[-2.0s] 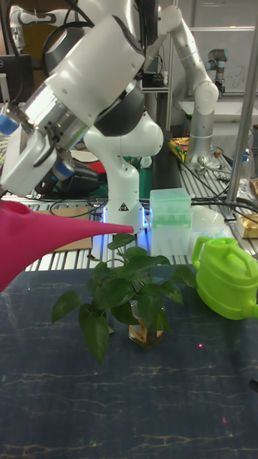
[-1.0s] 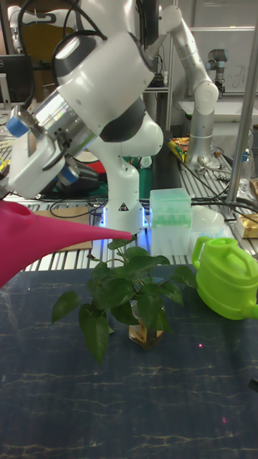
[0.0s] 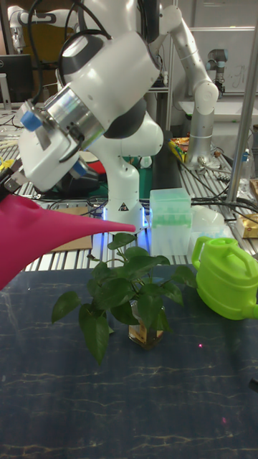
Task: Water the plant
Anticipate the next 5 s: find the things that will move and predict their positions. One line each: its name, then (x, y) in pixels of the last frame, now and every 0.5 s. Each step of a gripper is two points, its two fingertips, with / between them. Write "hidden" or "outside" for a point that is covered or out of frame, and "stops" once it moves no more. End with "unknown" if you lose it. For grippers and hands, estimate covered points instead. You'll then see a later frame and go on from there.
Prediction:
pink watering can: (12, 240) (11, 242) (10, 244) (13, 247) (18, 252) (22, 256) (29, 258) (37, 259) (44, 259) (48, 258) (48, 257)
robot gripper: (0, 202)/(0, 192) (0, 203)/(0, 194) (0, 205)/(0, 196) (0, 208)/(0, 199) (0, 212)/(0, 204) (0, 216)/(0, 208) (1, 218)/(2, 211) (4, 221)/(5, 212) (6, 223)/(8, 214) (7, 224)/(10, 215) (8, 225)/(10, 215)

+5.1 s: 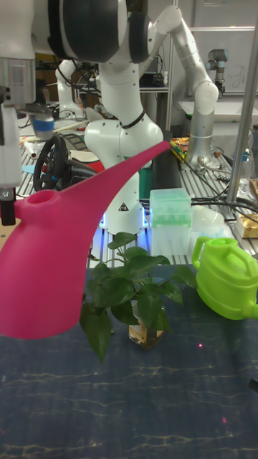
pink watering can: (48, 257) (53, 255) (57, 253) (74, 246) (111, 231) (141, 214) (151, 208) (164, 201) (176, 195) (185, 191) (193, 187)
robot gripper: (8, 225)/(10, 215) (15, 223)/(14, 213) (21, 221)/(18, 211) (42, 214)/(36, 203) (84, 197)/(77, 186) (114, 177)/(108, 167) (125, 172)/(118, 162) (138, 165)/(131, 157) (152, 160)/(144, 151) (163, 156)/(155, 149) (175, 153)/(165, 146)

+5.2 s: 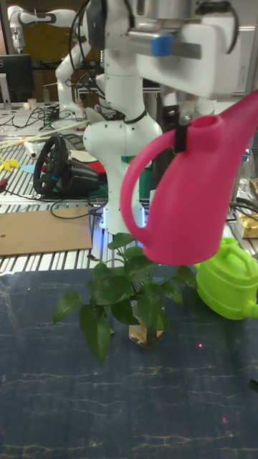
pink watering can: (196, 186) (214, 200) (232, 213) (249, 227) (250, 238) (250, 249) (251, 246) (252, 242) (253, 240) (254, 253) (256, 274)
robot gripper: (180, 152)/(169, 144) (202, 166)/(192, 158) (224, 180)/(214, 172) (246, 194)/(237, 186) (246, 205)/(237, 197) (246, 217)/(237, 208) (246, 213)/(238, 205) (248, 209)/(239, 201) (250, 208)/(240, 201) (253, 221)/(243, 214) (255, 244)/(247, 236)

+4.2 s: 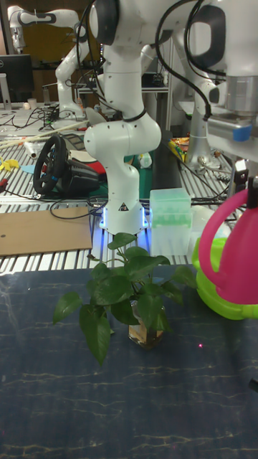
pink watering can: (254, 240) (255, 261) (256, 283) (257, 305) (255, 314) (254, 323) (252, 330) stops
green watering can: (230, 279) (228, 279) (226, 280) stops
robot gripper: (252, 208)/(240, 200) (254, 230)/(245, 223) (256, 253)/(249, 245) (257, 275)/(254, 267) (257, 279)/(250, 268) (257, 282)/(247, 269) (257, 283)/(243, 268) (257, 276)/(240, 261) (257, 269)/(237, 255) (257, 261)/(229, 247) (255, 256)/(216, 242)

